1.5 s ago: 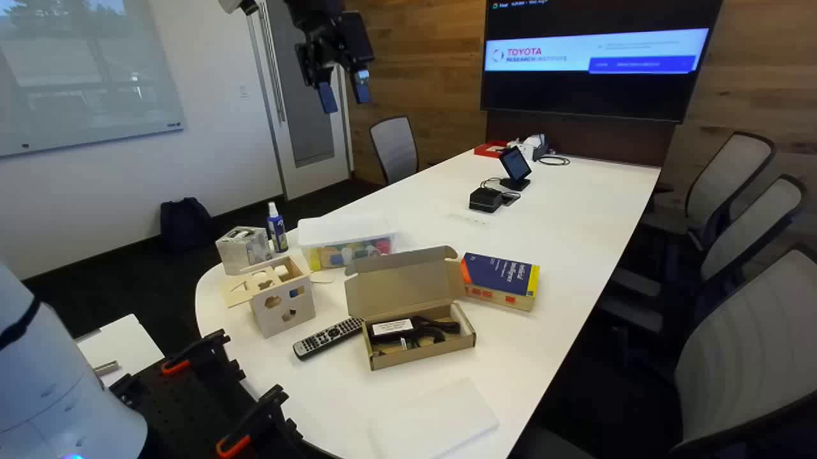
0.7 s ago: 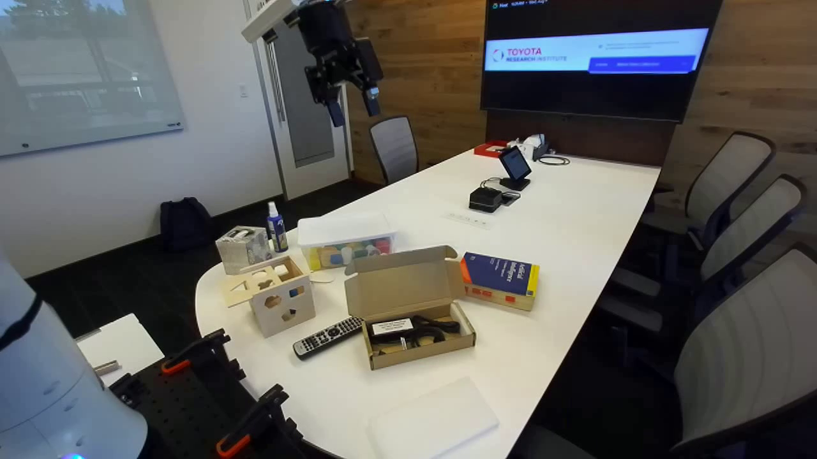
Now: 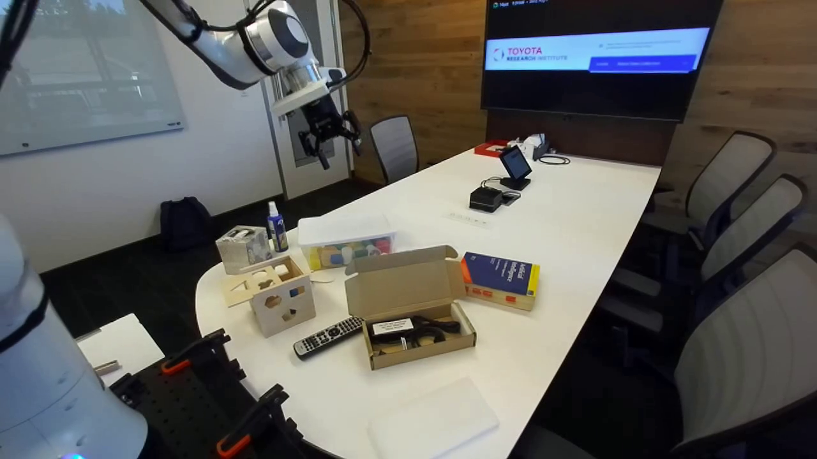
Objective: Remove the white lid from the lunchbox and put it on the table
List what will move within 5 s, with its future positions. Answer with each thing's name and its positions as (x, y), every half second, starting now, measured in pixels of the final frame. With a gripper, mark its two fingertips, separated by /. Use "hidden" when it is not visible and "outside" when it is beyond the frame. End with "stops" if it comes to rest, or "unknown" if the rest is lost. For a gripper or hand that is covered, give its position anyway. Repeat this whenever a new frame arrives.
gripper: (359, 157)/(329, 168) (341, 187)/(314, 198) (329, 198)/(304, 208) (326, 215)/(301, 224) (321, 221)/(296, 228) (314, 225)/(290, 234) (315, 226)/(292, 236) (320, 229)/(299, 239) (315, 228)/(303, 234) stops

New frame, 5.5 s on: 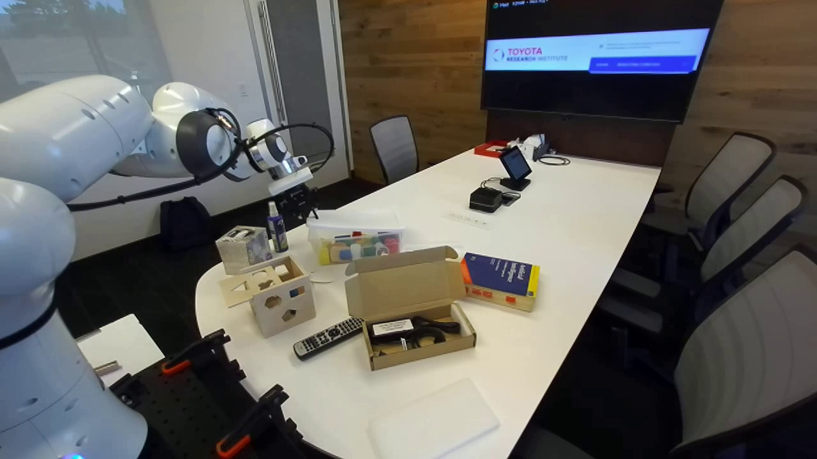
white translucent lid: (355, 219) (364, 212) (375, 217) (377, 218) (377, 218) (377, 218) (378, 218) (384, 216) (392, 215) (399, 214) (406, 213)
gripper: (316, 217)/(307, 222) (326, 205)/(317, 210) (344, 179)/(337, 185) (355, 176)/(341, 187) (353, 201)/(332, 213) (351, 212)/(330, 224) (353, 213)/(332, 225) (360, 212)/(339, 226) (370, 213)/(350, 226) (384, 210)/(364, 224) (395, 207)/(374, 220)

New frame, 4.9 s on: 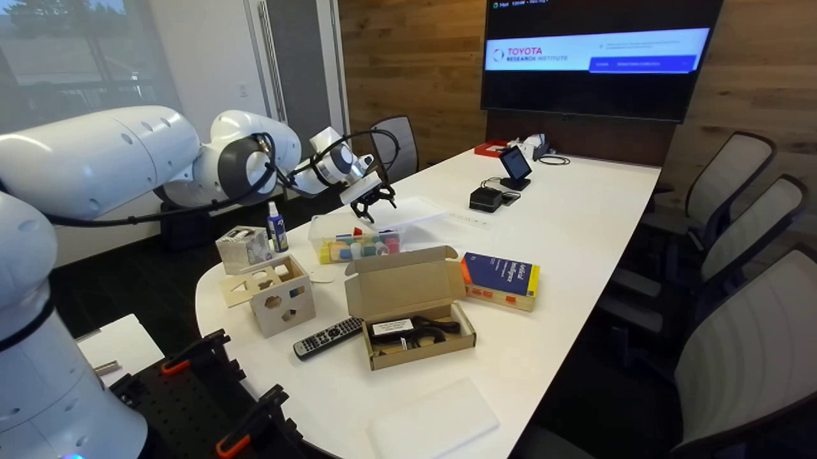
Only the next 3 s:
white translucent lid: (406, 213) (408, 215) (419, 218) (435, 223) stops
gripper: (394, 207)/(374, 220) (394, 204)/(374, 217) (386, 193)/(365, 205) (380, 193)/(359, 205) (378, 181)/(356, 193) (372, 167)/(348, 177) (375, 158)/(350, 167)

